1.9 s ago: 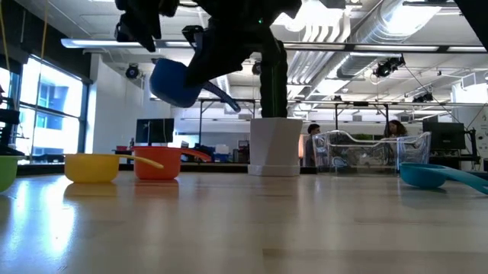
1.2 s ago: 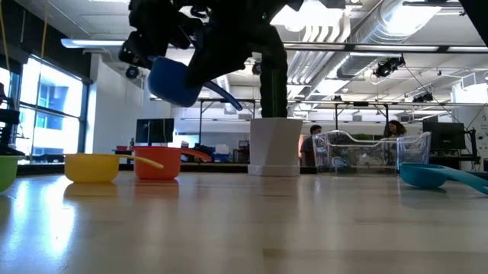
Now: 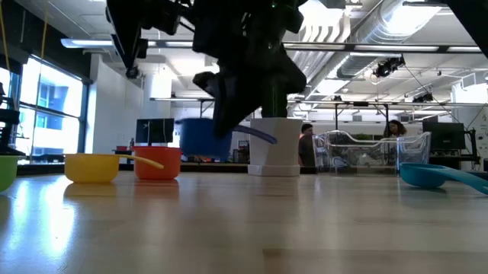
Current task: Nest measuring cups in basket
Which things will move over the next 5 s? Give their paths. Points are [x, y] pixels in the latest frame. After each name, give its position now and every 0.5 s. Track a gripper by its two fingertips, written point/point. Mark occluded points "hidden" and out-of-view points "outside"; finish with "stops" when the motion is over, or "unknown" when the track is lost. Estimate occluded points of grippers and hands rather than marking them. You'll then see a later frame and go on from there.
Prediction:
blue measuring cup: [210, 138] [210, 164] stops
robot's left gripper: [128, 68]/[128, 57] [127, 62]/[127, 50] [126, 62]/[126, 50] [125, 62]/[124, 50] [137, 68]/[135, 59] [170, 65]/[168, 57] [185, 84]/[186, 77] [204, 110]/[206, 105] [204, 141]/[204, 139] [210, 144]/[210, 142] [202, 160]/[201, 161]
robot's right gripper: [217, 138]/[217, 138] [217, 164]/[217, 164] [220, 165]/[215, 164] [216, 131]/[210, 131] [243, 118]/[240, 122] [261, 89]/[260, 94] [264, 25]/[267, 33] [275, 8]/[278, 16] [277, 9]/[280, 17] stops

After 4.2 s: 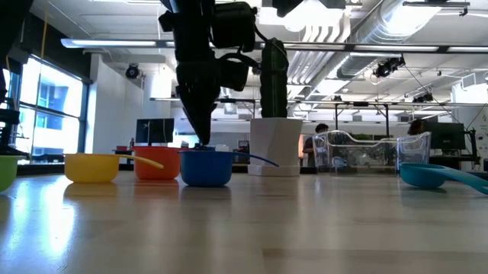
blue measuring cup: [210, 167] [210, 167] [210, 167] [207, 162] [198, 135] [186, 107] [176, 120] [166, 132] [158, 142] [157, 156] [156, 159]
robot's left gripper: [206, 145]/[206, 143] [208, 144]/[208, 143] [205, 161]/[204, 162] [208, 161]/[208, 161] [197, 128]/[197, 128] [177, 103]/[177, 103] [160, 124]/[160, 124] [153, 133]/[153, 133] [148, 134]/[149, 134] [147, 135]/[150, 134] [141, 135]/[144, 135]

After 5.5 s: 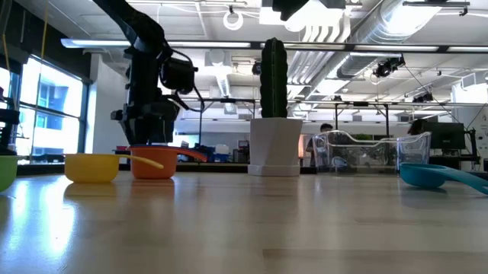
blue measuring cup: [156, 159] [165, 159] [188, 160] [206, 160] [213, 160] stops
orange measuring cup: [158, 161] [167, 162] [190, 163] [207, 163] [213, 164] stops
robot's left gripper: [136, 153]/[139, 154] [139, 162]/[141, 163] [161, 163]/[164, 163] [181, 161]/[184, 161] [170, 157]/[172, 156] [143, 127]/[144, 126] [110, 97]/[110, 95] [80, 84]/[77, 82] [75, 83]/[70, 74] [94, 110]/[91, 106] [93, 140]/[90, 141]
robot's right gripper: [277, 13]/[283, 21] [277, 13]/[283, 21] [271, 10]/[277, 18] [271, 10]/[277, 18] [270, 10]/[277, 18] [267, 8]/[272, 16] [264, 6]/[272, 16] [260, 7]/[268, 19] [274, 31]/[275, 39] [272, 40]/[273, 46] [270, 41]/[273, 48]

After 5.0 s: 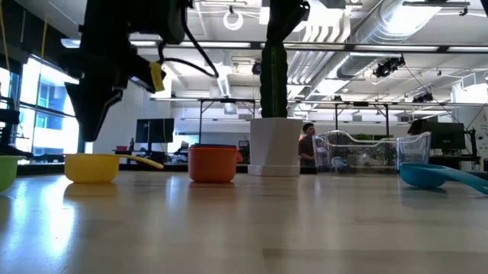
yellow measuring cup: [97, 167] [97, 167] [97, 167] [107, 157] [122, 140] [156, 118] [202, 101] [211, 117] [213, 139] [213, 151] [213, 153]
robot's left gripper: [93, 140]/[90, 141] [97, 155]/[95, 158] [95, 162]/[92, 165] [88, 165]/[87, 167] [86, 159]/[86, 159] [162, 110]/[163, 110] [217, 91]/[218, 90] [220, 112]/[221, 111] [225, 132]/[226, 132] [220, 138]/[227, 135] [216, 122]/[226, 116]
robot's right gripper: [270, 41]/[273, 48] [270, 41]/[273, 48] [270, 41]/[274, 48] [270, 42]/[274, 48] [268, 44]/[274, 50] [265, 54]/[274, 59] [275, 64]/[284, 68] [288, 59]/[297, 62] [291, 59]/[299, 62] stops

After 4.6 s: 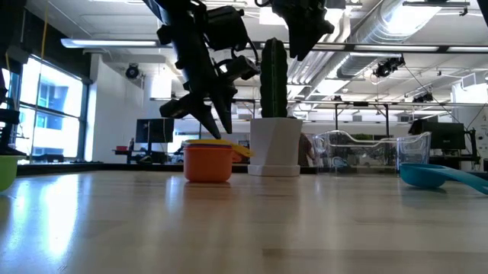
blue measuring cup: [210, 160] [210, 160] [210, 160] [210, 160] [210, 160] [210, 160] [210, 160] [210, 160] [206, 160] [201, 160] [197, 160]
orange measuring cup: [210, 164] [210, 164] [210, 164] [210, 164] [210, 164] [210, 164] [210, 164] [210, 164] [206, 164] [201, 164] [197, 164]
yellow measuring cup: [213, 153] [213, 153] [213, 153] [213, 153] [213, 153] [213, 153] [213, 153] [212, 153] [207, 153] [202, 154] [198, 154]
robot's left gripper: [219, 139]/[228, 135] [209, 119]/[218, 113] [169, 116]/[176, 113] [164, 121]/[169, 118] [165, 135]/[169, 133] [178, 150]/[184, 147] [185, 168]/[190, 165] [210, 168]/[215, 164] [214, 168]/[219, 164] [216, 169]/[219, 165] [205, 174]/[207, 169]
robot's right gripper: [292, 59]/[298, 62] [292, 58]/[299, 62] [299, 70]/[310, 73] [264, 101]/[279, 108] [247, 128]/[262, 137] [252, 144]/[266, 152] [247, 157]/[261, 165] [245, 156]/[258, 163] [241, 159]/[254, 167] [237, 158]/[250, 167] [231, 156]/[246, 167]

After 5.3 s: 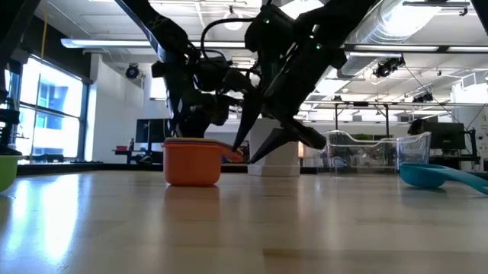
robot's left gripper: [197, 170]/[199, 167] [177, 126]/[179, 123] [146, 90]/[146, 84] [118, 78]/[117, 70] [97, 68]/[101, 59] [68, 58]/[74, 48] [35, 48]/[40, 37] outside outside outside outside
robot's right gripper: [234, 152]/[250, 163] [255, 129]/[272, 140] [261, 117]/[281, 131] [250, 95]/[268, 112] [262, 54]/[272, 75] [284, 61]/[289, 81] [311, 63]/[312, 83] [314, 63]/[315, 83] [313, 61]/[313, 82] [311, 63]/[311, 83] [309, 65]/[310, 84]

